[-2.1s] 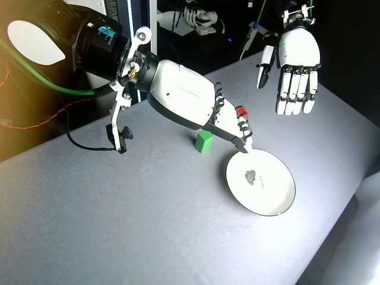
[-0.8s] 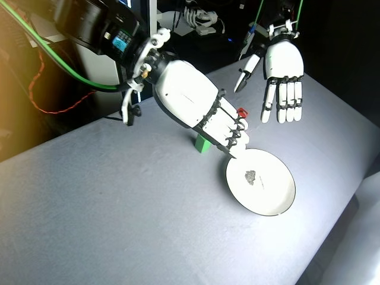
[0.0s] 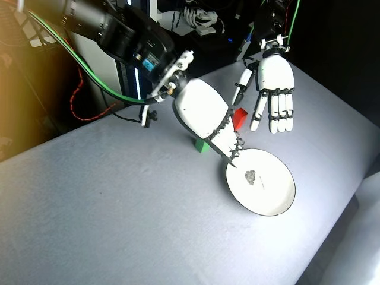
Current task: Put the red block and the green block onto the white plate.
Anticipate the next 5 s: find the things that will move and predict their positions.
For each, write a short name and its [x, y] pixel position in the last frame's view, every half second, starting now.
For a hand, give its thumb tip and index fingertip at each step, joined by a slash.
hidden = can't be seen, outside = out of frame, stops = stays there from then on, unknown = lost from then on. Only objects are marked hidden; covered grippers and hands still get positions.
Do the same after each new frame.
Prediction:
left robot hand: [213, 126]/[237, 143] [211, 129]/[237, 147] [208, 131]/[233, 148] [206, 132]/[230, 150] [204, 133]/[226, 152] [203, 134]/[224, 153] [203, 135]/[222, 153] [202, 135]/[219, 150] [201, 135]/[216, 147] [200, 135]/[213, 144] [200, 135]/[212, 144]
right robot hand: [234, 105]/[253, 130] [233, 108]/[252, 132] [230, 110]/[247, 132] [229, 111]/[246, 133] [228, 112]/[245, 134] [228, 112]/[245, 134] [230, 113]/[244, 133] [233, 112]/[244, 129] [236, 111]/[244, 125] [239, 110]/[245, 121] [245, 109]/[252, 116]

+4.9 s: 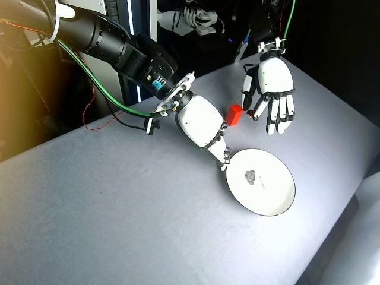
right robot hand: [245, 109]/[252, 116] [244, 108]/[251, 115] [249, 105]/[256, 110] [247, 103]/[255, 109] [237, 102]/[260, 124] [229, 104]/[249, 126] [225, 108]/[243, 127] [224, 111]/[241, 129] [224, 112]/[241, 129] [225, 113]/[242, 129] [229, 112]/[243, 126]

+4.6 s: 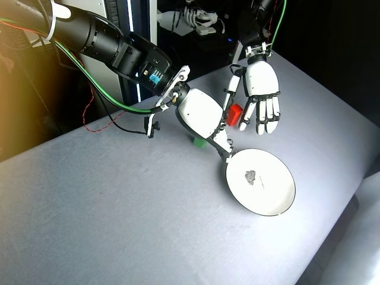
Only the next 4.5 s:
red block: [234, 115] [237, 115] [244, 122] [256, 136] [266, 149] [268, 154] [272, 160] [278, 170] stops
green block: [202, 137] [203, 136] [211, 141] [227, 153] [239, 163] [237, 167] [240, 173] [255, 186] hidden hidden
left robot hand: [199, 130]/[212, 140] [201, 129]/[213, 138] [208, 133]/[221, 142] [224, 145]/[237, 154] [237, 155]/[250, 165] [235, 159]/[248, 169] [235, 162]/[251, 172] [242, 158]/[273, 172] [248, 146]/[280, 169] [235, 136]/[266, 170]
right robot hand: [225, 113]/[242, 129] [231, 112]/[244, 126] [239, 117]/[250, 129] [251, 130]/[263, 144] [262, 142]/[274, 157] [263, 146]/[277, 161] [263, 151]/[284, 168] [253, 145]/[296, 175] [238, 105]/[268, 138] [229, 75]/[249, 108]

